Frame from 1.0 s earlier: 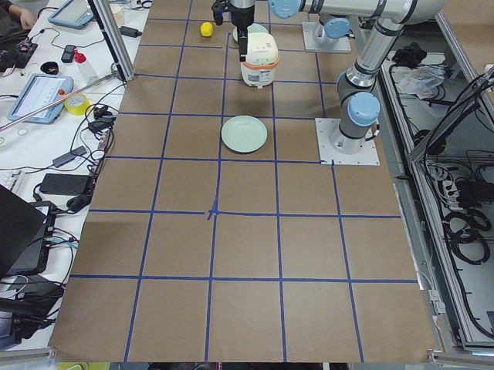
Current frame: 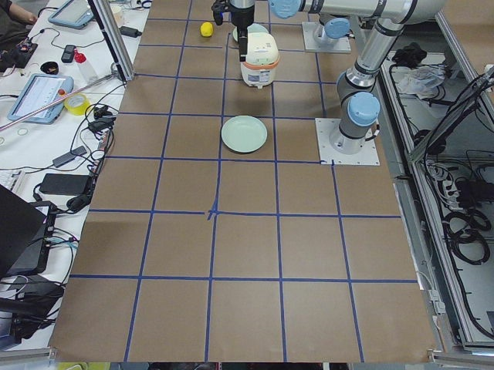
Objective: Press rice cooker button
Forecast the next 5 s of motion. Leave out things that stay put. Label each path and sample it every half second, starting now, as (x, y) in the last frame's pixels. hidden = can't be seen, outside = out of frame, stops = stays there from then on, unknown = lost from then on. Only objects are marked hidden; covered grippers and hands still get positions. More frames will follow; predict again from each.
white rice cooker lid: (261, 46) (261, 46) (261, 46) (261, 46) (261, 46) (261, 44) (261, 40) (262, 37) (264, 35) stops

